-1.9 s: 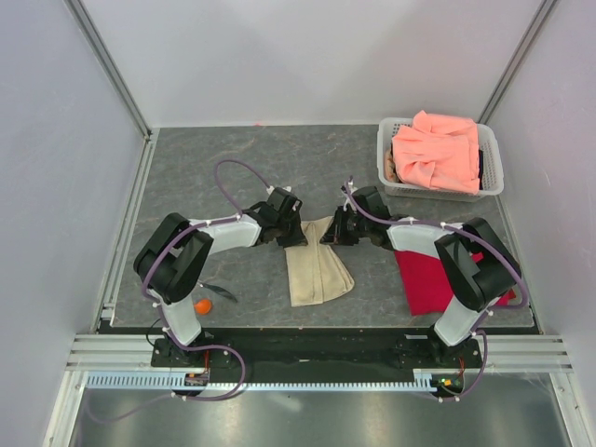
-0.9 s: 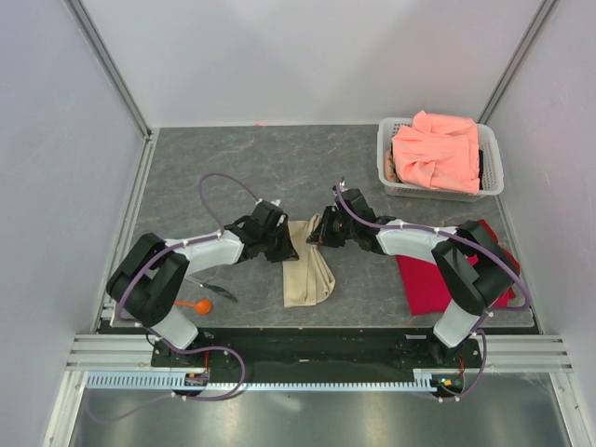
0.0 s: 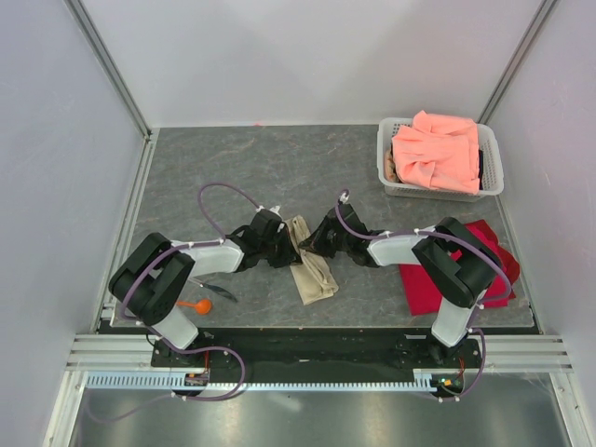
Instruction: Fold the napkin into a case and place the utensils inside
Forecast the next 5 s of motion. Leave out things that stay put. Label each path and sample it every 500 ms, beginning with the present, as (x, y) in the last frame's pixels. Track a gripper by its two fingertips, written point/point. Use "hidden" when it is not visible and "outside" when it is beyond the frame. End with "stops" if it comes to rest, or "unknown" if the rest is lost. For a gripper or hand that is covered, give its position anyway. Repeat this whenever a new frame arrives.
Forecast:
beige napkin: (310, 263) (308, 262) (306, 262) (307, 263) (305, 264) (300, 265) stops
robot's left gripper: (302, 261)/(302, 261) (299, 263)/(299, 263) (290, 266)/(290, 266) (293, 263)/(293, 263) (284, 252)/(284, 252) (296, 220)/(296, 220) (294, 234)/(294, 234) (281, 250)/(281, 250) (278, 250)/(278, 250) (278, 248)/(278, 248) (260, 231)/(272, 226)
robot's right gripper: (301, 246)/(301, 246) (297, 242)/(297, 242) (296, 243)/(296, 243) (290, 246)/(292, 248) (280, 245)/(292, 249) (279, 254)/(288, 254) (285, 247)/(293, 248) (304, 270)/(306, 270) (308, 270)/(311, 270) (316, 285)/(320, 285) (290, 246)/(299, 243)

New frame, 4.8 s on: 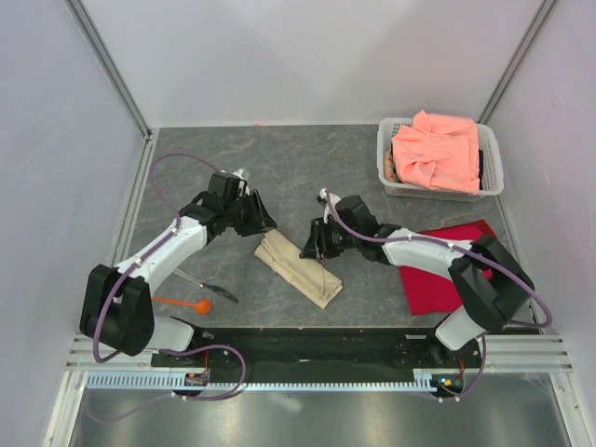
robot's left gripper: (266, 229)/(275, 226) (262, 240)/(271, 235) (271, 237)/(271, 237) (273, 236)/(273, 236) (273, 235)/(273, 235) (273, 234)/(273, 234) (273, 235)/(273, 235) (272, 235)/(272, 235) (267, 239)/(269, 238) (275, 257)/(278, 257) (272, 256)/(277, 255)
robot's right gripper: (301, 256)/(308, 254) (278, 248)/(290, 244) (274, 251)/(284, 245) (270, 246)/(277, 242) (269, 246)/(279, 241) (268, 244)/(274, 240) (270, 244)/(276, 241) (273, 242)/(273, 242) (279, 243)/(279, 243) stops

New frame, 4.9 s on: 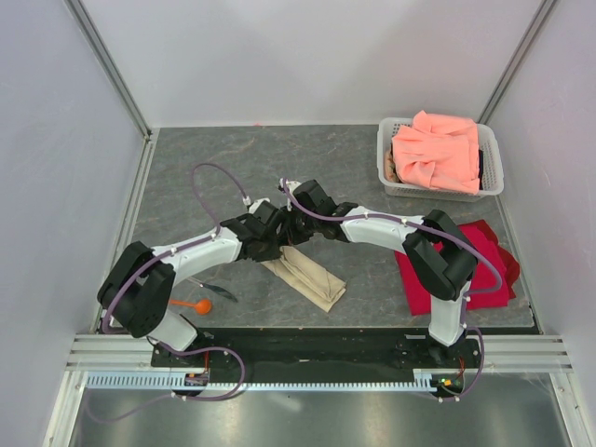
robot's right gripper: (278, 243)/(278, 243) (278, 243)/(278, 243) (279, 243)/(279, 243) (280, 248)/(280, 248) (280, 257)/(280, 257) (273, 265)/(273, 265) (276, 264)/(279, 263) (279, 260)/(286, 258) (274, 257)/(274, 257) (270, 264)/(271, 263) (276, 253)/(279, 253)

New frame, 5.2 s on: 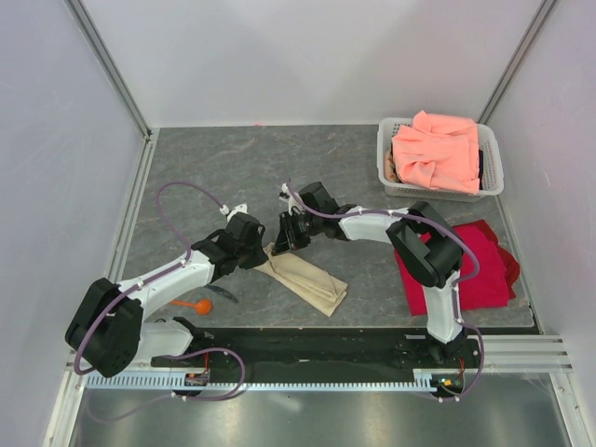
beige napkin: (304, 280) (301, 280) (304, 279) (308, 279) (308, 279) (304, 285) (304, 286) (304, 292) (304, 293) (305, 291) (302, 277)
robot's left gripper: (266, 257)/(266, 257) (266, 257)/(266, 257) (266, 256)/(266, 256) (272, 257)/(272, 257) (273, 255)/(273, 255) (284, 247)/(286, 247) (278, 254)/(284, 252) (280, 286)/(280, 286) (284, 286)/(284, 286) (285, 285)/(285, 285) (282, 279)/(283, 278)
robot's right gripper: (273, 254)/(275, 254) (267, 263)/(267, 263) (273, 256)/(274, 256) (277, 265)/(278, 265) (288, 262)/(289, 262) (291, 270)/(292, 270) (300, 276)/(309, 272) (300, 287)/(310, 280) (293, 294)/(304, 286) (301, 296)/(304, 293) (299, 271)/(299, 271)

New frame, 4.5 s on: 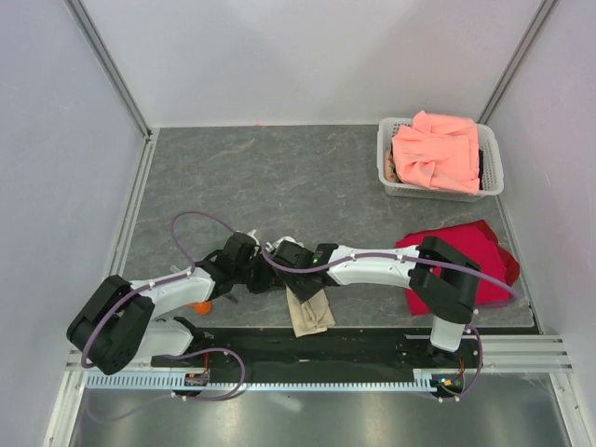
beige napkin: (305, 292) (302, 279) (302, 272) (302, 270) stops
robot's left gripper: (285, 285)/(285, 285) (282, 279)/(283, 279) (286, 283)/(287, 283) (292, 283)/(292, 283) (292, 283)/(292, 283) (289, 280)/(289, 280) (294, 241)/(294, 241) (288, 253)/(288, 253) (288, 253)/(288, 253) (280, 247)/(282, 246) (282, 289)/(283, 289)
robot's right gripper: (299, 297)/(305, 293) (299, 275)/(299, 275) (301, 265)/(301, 265) (294, 270)/(294, 270) (294, 271)/(294, 271) (293, 270)/(293, 270) (293, 271)/(295, 270) (293, 266)/(300, 265) (297, 286)/(297, 286) (295, 283)/(300, 282) (294, 278)/(304, 274)

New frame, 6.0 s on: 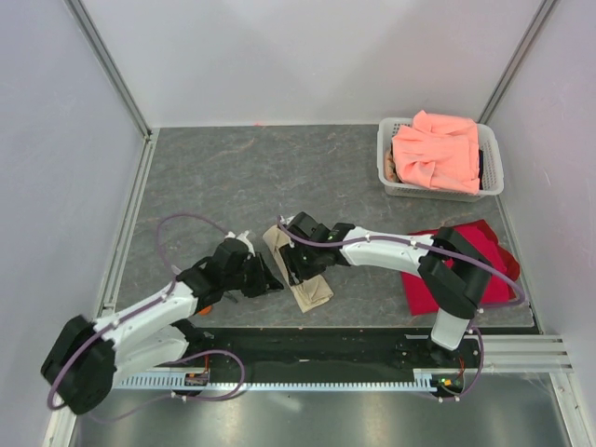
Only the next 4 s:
beige napkin: (298, 270) (299, 272) (300, 275) (300, 276) (299, 276) (290, 272) (278, 266) (292, 266) (300, 266)
robot's left gripper: (279, 288)/(282, 286) (256, 278)/(259, 276) (252, 276)/(255, 275) (252, 275)/(255, 274) (240, 273)/(245, 270) (230, 269)/(236, 266) (229, 261)/(235, 258) (253, 255)/(259, 252) (284, 235)/(288, 233)
robot's right gripper: (291, 283)/(302, 277) (281, 267)/(295, 259) (281, 275)/(294, 266) (279, 278)/(293, 268) (279, 278)/(290, 271) (282, 271)/(282, 271) (268, 262)/(268, 262) (291, 258)/(298, 260) (309, 260)/(321, 255)

